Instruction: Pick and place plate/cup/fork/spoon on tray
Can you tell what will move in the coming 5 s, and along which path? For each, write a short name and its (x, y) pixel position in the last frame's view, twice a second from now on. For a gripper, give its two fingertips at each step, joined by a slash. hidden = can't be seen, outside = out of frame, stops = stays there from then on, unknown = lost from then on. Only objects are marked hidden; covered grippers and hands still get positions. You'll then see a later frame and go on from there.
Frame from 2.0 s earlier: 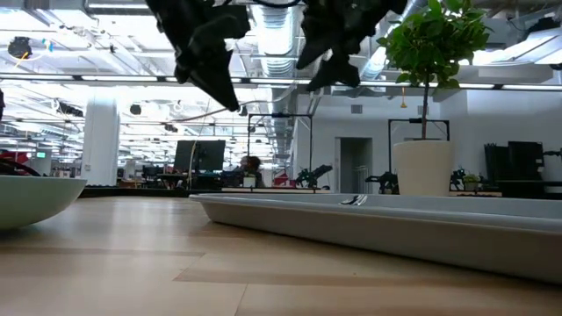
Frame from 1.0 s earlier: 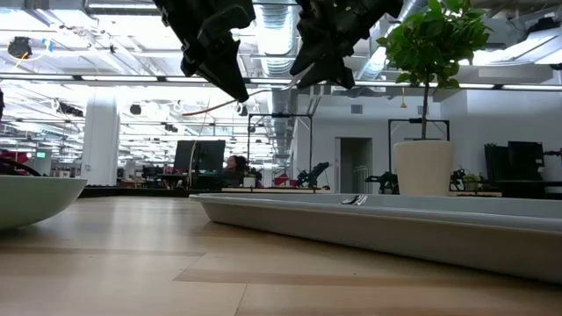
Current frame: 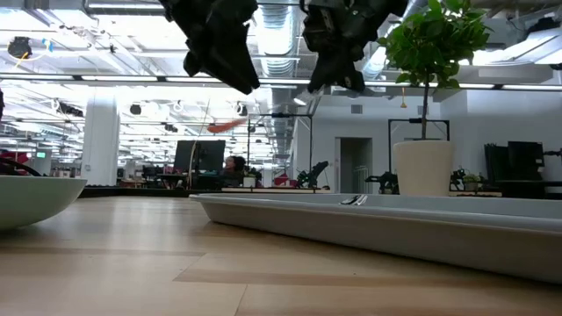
metal fork with orange handle: (264, 113) (311, 124) (350, 187) (350, 201) (350, 213) (351, 213) (354, 212) stops
pale green plate: (21, 201) (21, 201) (21, 201) (21, 201) (21, 201) (21, 201) (21, 201) (21, 201) (21, 201) (21, 201) (35, 205)
robot's left gripper: (250, 91)/(256, 87) (224, 52)/(238, 39) (222, 53)/(235, 40) (220, 54)/(234, 42) (220, 55)/(234, 43) (220, 55)/(234, 43) (220, 55)/(234, 43) (178, 79)/(185, 64) (82, 150)/(77, 141) (19, 201)/outside outside
robot's right gripper: (308, 89)/(308, 89) (359, 105)/(359, 105) (382, 159)/(382, 159) (380, 181)/(380, 181) (384, 198)/(386, 201) (383, 199)/(386, 202) (382, 196)/(387, 205) (378, 151)/(385, 166) (375, 97)/(381, 115) stops

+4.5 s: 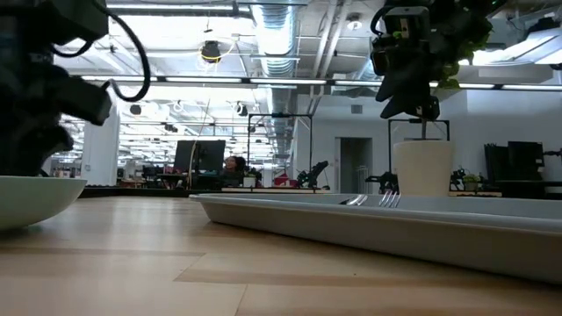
pale green plate: (21, 201) (35, 205) (55, 202) (90, 152) (132, 103) (171, 79) (201, 78) (231, 78) (249, 69) (261, 57) (265, 59)
robot's left gripper: (19, 201)/outside outside (20, 184)/(20, 184) (55, 141)/(55, 141) (61, 89)/(61, 89) (151, 72)/(151, 72) (195, 63)/(195, 63) (187, 66)/(187, 66) (188, 63)/(188, 63) (203, 50)/(203, 50) (209, 58)/(209, 58)
robot's right gripper: (376, 98)/(382, 116) (376, 99)/(381, 115) (376, 100)/(381, 114) (376, 101)/(380, 115) (371, 99)/(376, 113) (347, 80)/(352, 94) (330, 66)/(336, 78) (342, 87)/(350, 95) (326, 62)/(339, 79) (315, 69)/(328, 86) (324, 80)/(324, 80)

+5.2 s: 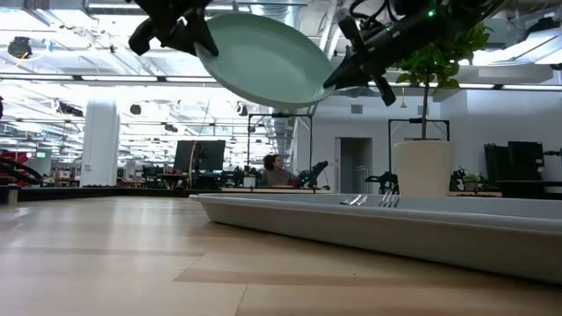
pale green plate: (266, 61) (286, 78) (376, 80) (451, 88) (480, 107) (487, 129) (504, 142) (512, 153) (514, 177) (513, 186) (518, 186)
robot's left gripper: (210, 59)/(216, 56) (211, 64)/(228, 47) (209, 56)/(222, 34) (201, 65)/(216, 47) (198, 67)/(213, 49) stops
robot's right gripper: (323, 82)/(323, 82) (337, 102)/(337, 102) (384, 122)/(384, 122) (413, 128)/(413, 128) (453, 155)/(453, 155) (458, 167)/(457, 167) (490, 169)/(489, 169) (504, 175)/(503, 176) (502, 176)/(500, 177) (505, 174)/(498, 178) (510, 172)/(502, 176)

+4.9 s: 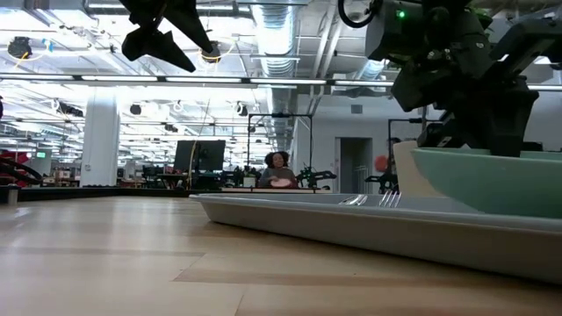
pale green plate: (518, 184) (517, 192) (516, 200) stops
robot's left gripper: (195, 70)/(211, 53) (195, 70)/(211, 53) (195, 70)/(211, 53) (195, 70)/(210, 53) (192, 71)/(208, 56) (211, 51)/(222, 25) outside outside (184, 24)/outside (176, 34)/outside (166, 50)/(160, 19)
robot's right gripper: (510, 172)/(502, 176) (512, 170)/(499, 178) (497, 165)/(478, 179) (397, 131)/(392, 145) (378, 145)/(375, 151) (334, 18)/(331, 33) outside outside outside outside/(447, 4) (450, 21)/(440, 38)

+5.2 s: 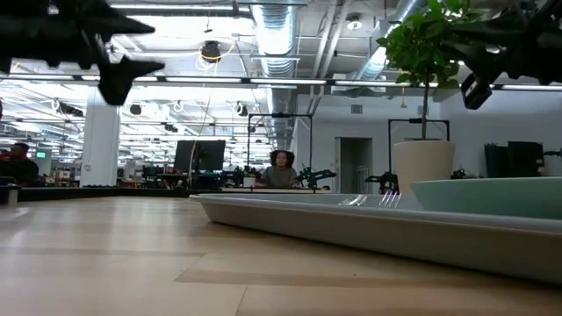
robot's left gripper: (165, 62)/(157, 30) (160, 85)/(154, 56) (144, 45)/(121, 9) (150, 89)/(142, 63) (149, 88)/(139, 61) stops
robot's right gripper: (451, 28)/(441, 45) (448, 47)/(439, 62) (446, 83)/(439, 95) (445, 90)/(438, 101) stops

